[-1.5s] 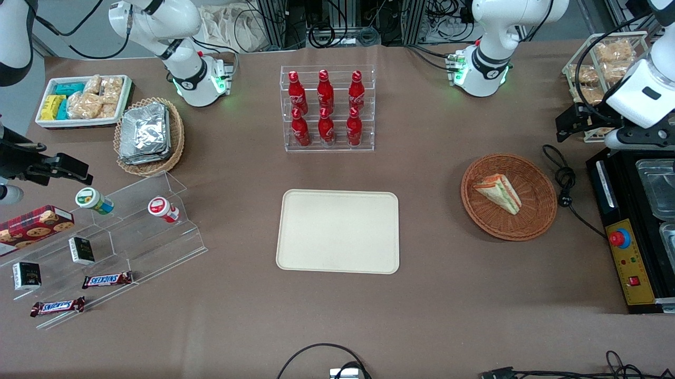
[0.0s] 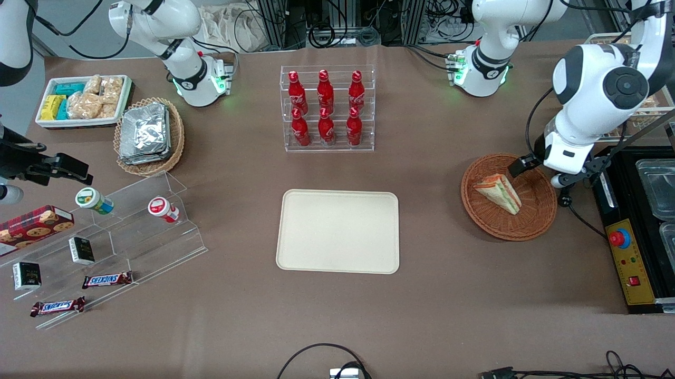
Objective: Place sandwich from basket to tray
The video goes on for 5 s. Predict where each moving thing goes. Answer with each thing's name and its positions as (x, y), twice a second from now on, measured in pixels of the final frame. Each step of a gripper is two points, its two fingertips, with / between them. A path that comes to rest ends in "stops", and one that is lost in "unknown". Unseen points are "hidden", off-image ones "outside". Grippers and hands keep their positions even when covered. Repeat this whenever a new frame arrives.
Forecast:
triangular sandwich: (500, 193) (500, 193) (500, 193) (500, 193) (500, 193) (500, 193) (501, 192) (503, 193) (479, 198) (439, 200) (409, 208)
gripper: (513, 174)/(542, 162) (508, 178)/(531, 162) (502, 182)/(523, 167) (493, 189)/(513, 173) (490, 192)/(509, 177) (489, 192)/(503, 181) (494, 189)/(499, 186) (504, 183)/(511, 182) (476, 183)/(484, 183) (434, 182)/(441, 183) (402, 186)/(408, 188)

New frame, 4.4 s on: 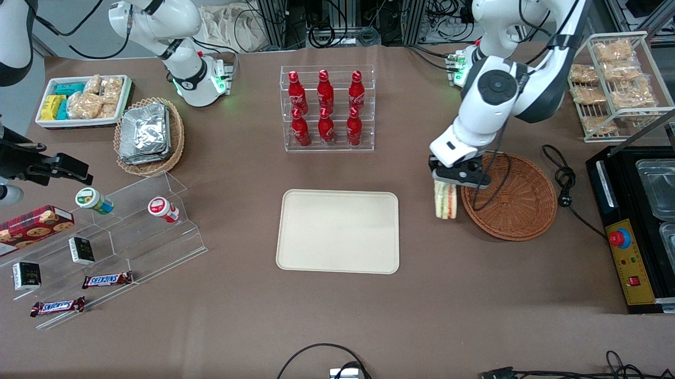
triangular sandwich: (445, 198) (415, 206) (390, 217) (379, 227) (376, 230) hidden hidden hidden hidden (376, 222) (376, 222)
gripper: (443, 181)/(450, 183) (406, 185)/(412, 186) (390, 196)/(396, 198) (376, 207)/(381, 209) (374, 211)/(379, 212) (372, 214)/(381, 216) (363, 217)/(391, 220) (376, 229)/(407, 226) (415, 237)/(449, 229) (459, 233)/(496, 223) (504, 219)/(544, 212)

